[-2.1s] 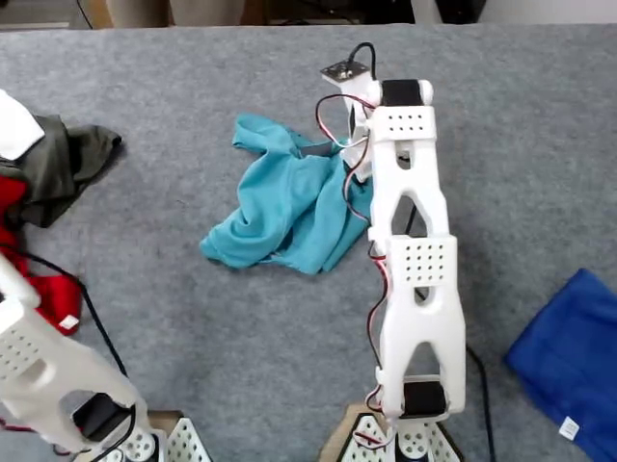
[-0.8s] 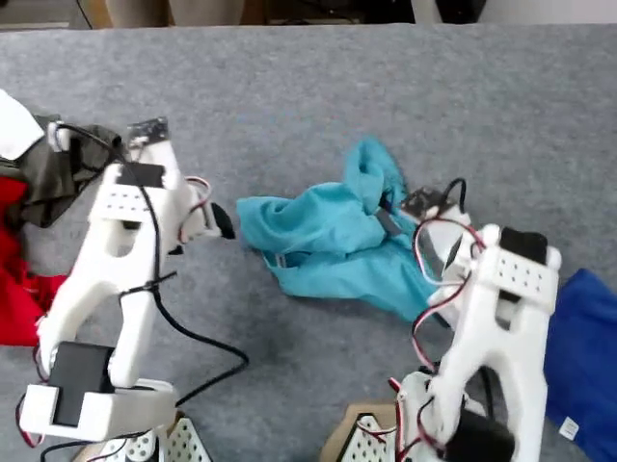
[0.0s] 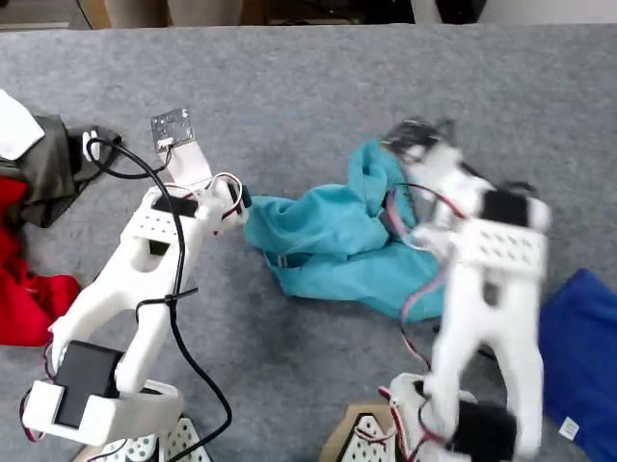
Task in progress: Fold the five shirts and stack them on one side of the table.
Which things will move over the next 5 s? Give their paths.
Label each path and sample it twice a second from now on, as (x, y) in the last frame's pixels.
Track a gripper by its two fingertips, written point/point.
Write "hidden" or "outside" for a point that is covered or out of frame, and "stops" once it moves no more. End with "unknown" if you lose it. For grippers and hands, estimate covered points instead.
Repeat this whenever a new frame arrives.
teal T-shirt: (347, 242) (349, 240) (392, 195) (398, 193) (404, 190) (407, 189) stops
left gripper: (249, 208)/(231, 218) (231, 194)/(225, 199) (229, 173)/(224, 177) (225, 171)/(219, 175) (220, 169)/(214, 173) (209, 167)/(203, 170) (193, 164)/(188, 167) (184, 162)/(178, 166) stops
right gripper: (416, 239)/(463, 236) (353, 217)/(383, 216) (412, 156)/(420, 159) (420, 149)/(429, 152) (429, 142)/(438, 145) (402, 176)/(414, 179) (353, 237)/(368, 239) (325, 270)/(350, 261) (334, 262)/(365, 241) (344, 254)/(363, 242) (347, 220)/(355, 217)

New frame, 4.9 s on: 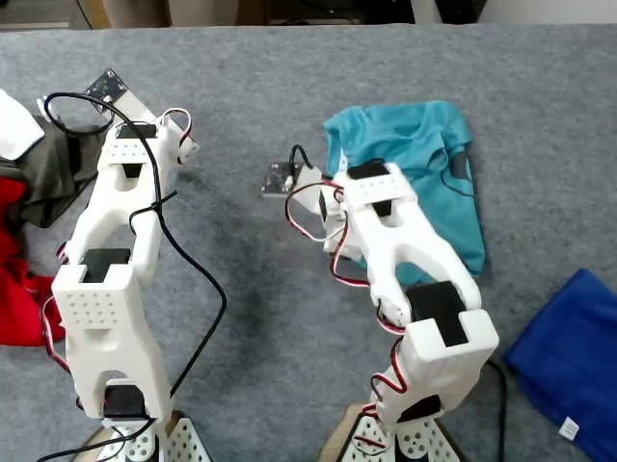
teal T-shirt: (409, 189) (403, 173) (386, 141) (373, 127) (367, 137) (367, 137) (367, 137) (367, 137) (367, 137) (369, 136) (366, 131)
left gripper: (184, 162)/(178, 166) (189, 161)/(183, 165) (202, 171)/(196, 175) (217, 178)/(208, 184) (269, 203)/(246, 206) (278, 195)/(245, 197) (293, 194)/(273, 194) (308, 186)/(283, 187) (308, 201)/(286, 201) (308, 189)/(301, 189) (291, 149)/(284, 149)
right gripper: (348, 246)/(356, 244) (344, 116)/(352, 113) (342, 25)/(351, 24) (364, 7)/(373, 6) (376, 63)/(388, 61) (402, 123)/(424, 117) (414, 130)/(435, 124) (414, 130)/(435, 124) (414, 130)/(435, 124) (414, 130)/(435, 124) (423, 115)/(432, 115)

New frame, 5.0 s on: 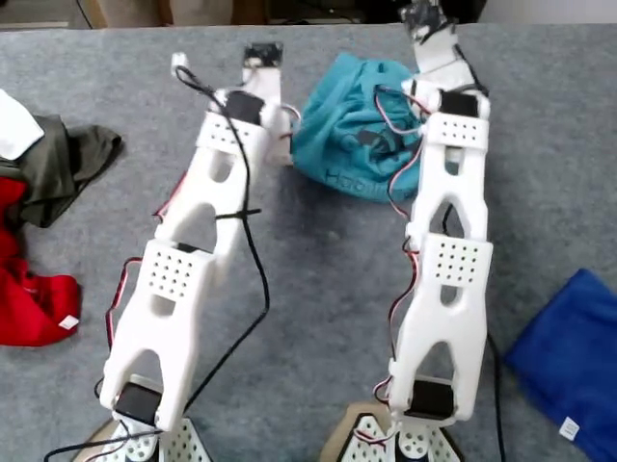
teal T-shirt: (366, 131) (358, 101) (355, 105) (368, 189) (370, 232) (355, 217) (339, 202) (319, 191) (306, 191) (310, 216) (315, 234)
left gripper: (291, 149)/(284, 149) (250, 91)/(243, 91) (205, 66)/(197, 66) (158, 129)/(146, 129) (130, 163)/(116, 163) (131, 153)/(118, 154) (133, 139)/(121, 141) (135, 108)/(125, 110) (145, 102)/(136, 103) (166, 151)/(158, 152) (197, 210)/(189, 211)
right gripper: (423, 115)/(432, 115) (446, 38)/(456, 38) (489, 7)/(499, 7) (568, 40)/(573, 41) (605, 50)/(608, 51) (578, 24)/(587, 26) (543, 8)/(555, 10) (472, 28)/(482, 29) (419, 59)/(428, 59) (413, 139)/(421, 138) (410, 215)/(419, 213)

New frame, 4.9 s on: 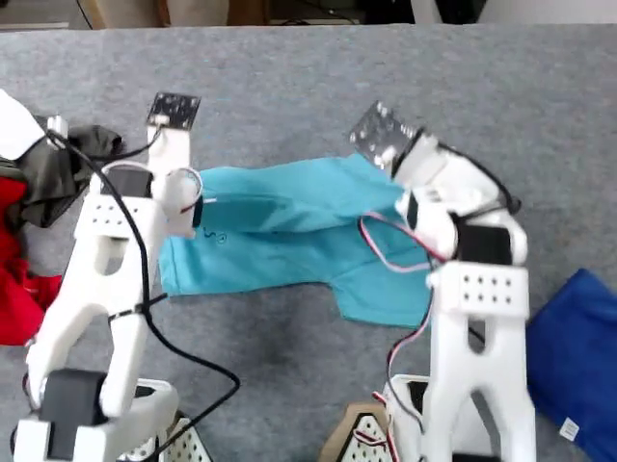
teal T-shirt: (315, 234) (316, 236) (316, 239) (314, 240) (313, 240) (312, 241) (312, 241) (312, 241) (311, 240) (307, 235) (302, 230)
left gripper: (198, 204)/(190, 205) (192, 233)/(185, 233) (187, 262)/(179, 262) (183, 268)/(174, 267) (180, 256)/(130, 255) (172, 230)/(124, 238) (185, 211)/(154, 221) (188, 203)/(169, 210) (188, 197)/(176, 202) stops
right gripper: (410, 206)/(418, 204) (413, 252)/(422, 250) (416, 297)/(426, 295) (424, 307)/(458, 282) (427, 308)/(472, 240) (418, 320)/(450, 249) (418, 257)/(450, 218) (416, 214)/(444, 194) (416, 183)/(439, 174) (425, 159)/(449, 153) (435, 136)/(459, 132)

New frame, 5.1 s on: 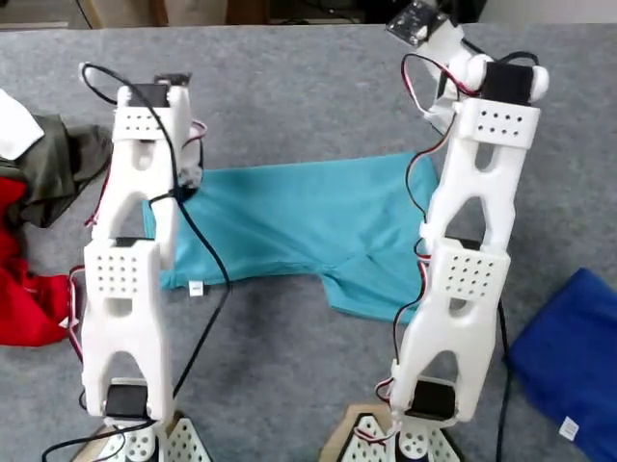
left gripper: (189, 196)/(174, 199) (190, 213)/(175, 215) (190, 230)/(177, 231) (191, 247)/(179, 247) (198, 213)/(183, 213) (192, 238)/(178, 238) (168, 265)/(154, 268) (161, 269)/(147, 272) (156, 271)/(143, 275) stops
right gripper: (437, 131)/(461, 128) (437, 140)/(459, 138) (437, 150)/(456, 147) (437, 159)/(454, 157) (421, 171)/(439, 171) (377, 231)/(394, 230) (361, 263)/(379, 262) (354, 276)/(372, 274) (350, 285)/(367, 284) (349, 289)/(366, 287) (347, 293)/(365, 291)

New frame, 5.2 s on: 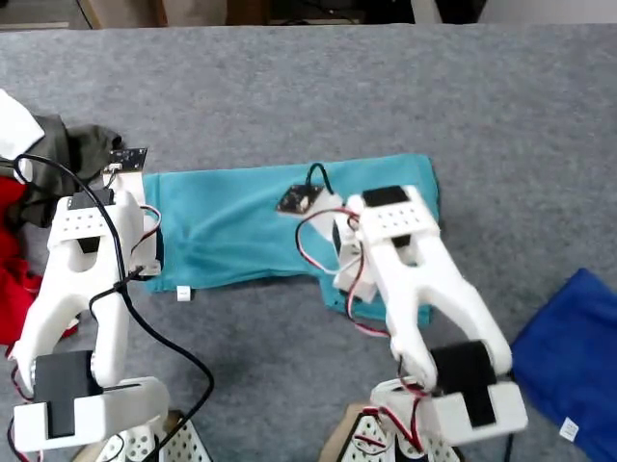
left gripper: (156, 271)/(143, 275) (156, 271)/(143, 275) (156, 271)/(143, 275) (156, 271)/(143, 275) (155, 226)/(142, 229) (174, 194)/(162, 197) (169, 180)/(157, 183) (161, 164)/(148, 167) (144, 176)/(131, 180) (150, 244)/(137, 247) (150, 286)/(137, 290)
right gripper: (347, 295)/(364, 293) (361, 280)/(378, 279) (367, 289)/(384, 288) (368, 314)/(385, 313) (389, 226)/(405, 225) (405, 197)/(420, 196) (411, 193)/(426, 192) (409, 182)/(424, 181) (379, 233)/(399, 228) (380, 311)/(413, 283) (355, 331)/(388, 292)

